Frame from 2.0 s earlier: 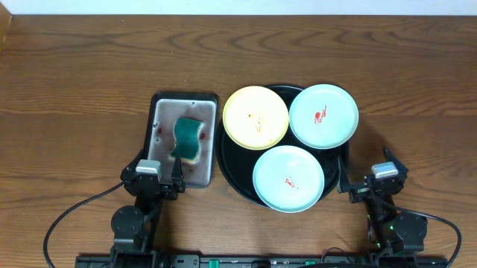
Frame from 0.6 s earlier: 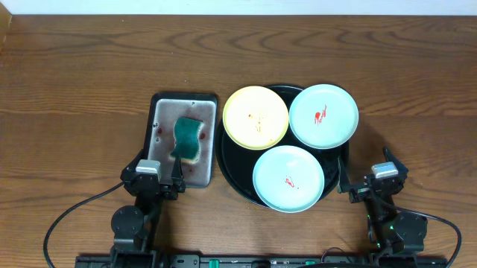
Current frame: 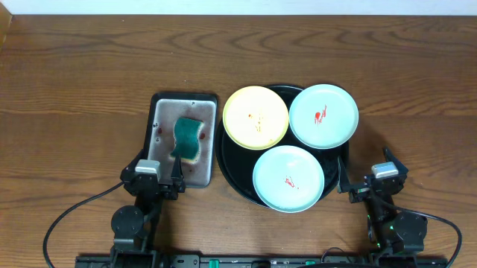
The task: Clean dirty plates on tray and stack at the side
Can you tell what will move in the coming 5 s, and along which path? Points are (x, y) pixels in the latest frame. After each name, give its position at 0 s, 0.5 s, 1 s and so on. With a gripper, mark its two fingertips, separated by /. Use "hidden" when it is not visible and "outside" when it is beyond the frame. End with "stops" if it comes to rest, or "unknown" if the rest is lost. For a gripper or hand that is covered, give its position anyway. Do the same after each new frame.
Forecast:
robot's left gripper: (149, 146)/(183, 152) (154, 156)/(186, 159) (162, 148)/(193, 149) (161, 121)/(192, 121) (175, 128)/(199, 128) (191, 137)/(198, 138) (177, 126)/(200, 128) (184, 126)/(202, 126) (193, 133)/(194, 133) (191, 135)/(193, 135) (189, 133)/(190, 133)
robot's right gripper: (341, 158)/(382, 148) (337, 160)/(375, 154) (330, 153)/(364, 150) (322, 149)/(354, 148) (322, 149)/(353, 148) (323, 148)/(352, 147) (323, 146)/(352, 145) (323, 146)/(352, 145) (324, 146)/(351, 145) (310, 165)/(336, 162) (311, 175)/(328, 174)

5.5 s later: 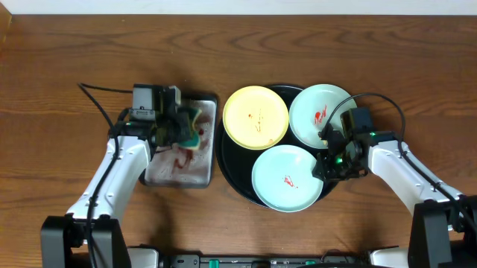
green and yellow sponge: (189, 129) (184, 111) (178, 93) (178, 93) (178, 95) (206, 112) (233, 129) (282, 166) (283, 161) (288, 171) (279, 162)
robot's left gripper: (193, 118)/(195, 118) (185, 92)/(186, 92) (182, 85)/(184, 85) (182, 85)/(184, 85) (182, 87)/(184, 87) (191, 141)/(193, 141) (244, 128)/(246, 128) (303, 165)/(305, 166) (282, 164)/(283, 164) (309, 174)/(311, 175) (279, 161)/(281, 161)

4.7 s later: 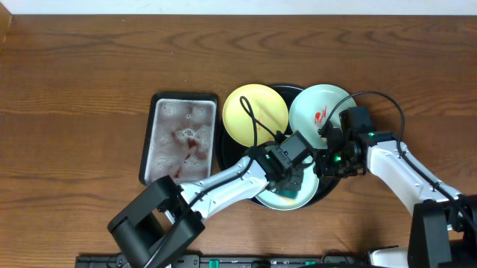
green and yellow sponge: (291, 178) (278, 160) (283, 169) (254, 145) (207, 127) (190, 133) stops
light blue plate: (284, 176) (283, 174) (283, 174) (284, 170) (288, 157) (290, 139) (275, 135) (278, 130) (302, 123) (341, 123) (381, 123)
robot's left gripper: (297, 178)/(299, 178) (286, 149)/(288, 149) (290, 173)/(292, 173) (268, 139)/(270, 139) (207, 116)/(209, 115) (193, 125)/(195, 124) stops
robot's right gripper: (316, 171)/(316, 171) (316, 171)/(316, 171) (316, 171)/(316, 171) (316, 167)/(316, 167) (320, 147)/(320, 147) (318, 126)/(318, 126) (300, 126)/(300, 126) (302, 121)/(302, 121) (336, 115)/(336, 115) (426, 133)/(426, 133) (423, 149)/(423, 149)

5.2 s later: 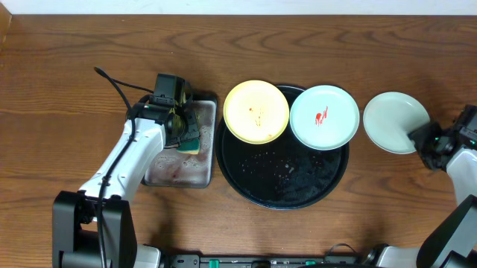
green and yellow sponge: (189, 133) (189, 133) (189, 133) (189, 133) (194, 130) (192, 127) (183, 128) (185, 135) (185, 128) (187, 136) (188, 109)
light blue plate: (324, 117) (324, 117) (323, 118) (322, 124) (311, 140) (297, 158) (294, 164) stops
robot's left gripper: (192, 125)/(194, 124) (192, 125)/(194, 124) (192, 125)/(194, 124) (192, 125)/(194, 124) (193, 123)/(194, 123) (230, 129)/(232, 130) (184, 120)/(186, 119) (189, 132)/(190, 131) (187, 112)/(189, 111) (190, 130)/(192, 129) (194, 96)/(195, 96)
robot's right gripper: (411, 130)/(422, 149) (355, 109)/(371, 112) (349, 115)/(358, 115) (356, 119)/(356, 119) (354, 130)/(354, 130) (322, 153)/(322, 153) stops

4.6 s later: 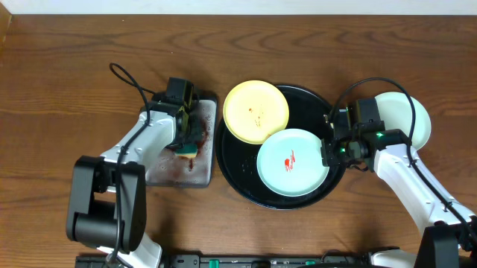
green and yellow sponge: (187, 138) (188, 101) (188, 98) (190, 99) (225, 121) (284, 149) (286, 170) (283, 170) (280, 170) (261, 144) (198, 125)
light blue plate: (293, 162) (293, 162) (293, 161) (293, 163) (293, 170) stops
robot's left gripper: (190, 130)/(192, 130) (194, 93)/(195, 92) (189, 89)/(190, 89) (189, 89)/(190, 89) (231, 114)/(232, 114) (300, 150)/(301, 151) (288, 170)/(290, 171) (299, 156)/(301, 156) (287, 168)/(288, 169) (269, 139)/(271, 139) (200, 116)/(201, 115)
robot's right gripper: (325, 152)/(325, 152) (325, 152)/(325, 152) (325, 152)/(325, 152) (325, 151)/(325, 151) (325, 162)/(325, 162) (325, 166)/(325, 166) (325, 167)/(325, 167) (325, 167)/(325, 167) (324, 167)/(324, 167) (322, 164)/(326, 164) (321, 165)/(321, 165)

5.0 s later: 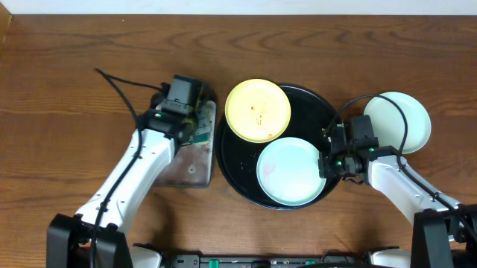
green and yellow sponge: (198, 125) (190, 130) (190, 131) (190, 131) (190, 131) (190, 131) (190, 131) (190, 131) (190, 131) (190, 132) (186, 139)
light blue plate: (291, 171) (302, 151) (311, 138) (320, 124) (352, 118) (411, 118) (397, 122) stops
yellow plate: (258, 111) (259, 109) (259, 109) (259, 109) (259, 109) (259, 109) (259, 109) (259, 109) (259, 109) (265, 132) (275, 143)
robot's left gripper: (200, 116)/(201, 115) (192, 122)/(194, 122) (192, 122)/(194, 122) (192, 122)/(194, 122) (192, 122)/(194, 122) (192, 122)/(194, 122) (192, 122)/(194, 122) (192, 122)/(194, 122) (192, 122)/(194, 122) (192, 123)/(194, 122) (187, 127)/(188, 126)
robot's right gripper: (321, 165)/(321, 165) (336, 145)/(336, 145) (355, 118)/(355, 118) (337, 108)/(337, 108) (386, 118)/(386, 118) (436, 142)/(436, 142) (408, 102)/(418, 113) (313, 106)/(330, 104) (288, 111)/(299, 108) (294, 120)/(294, 120) (310, 135)/(310, 135)

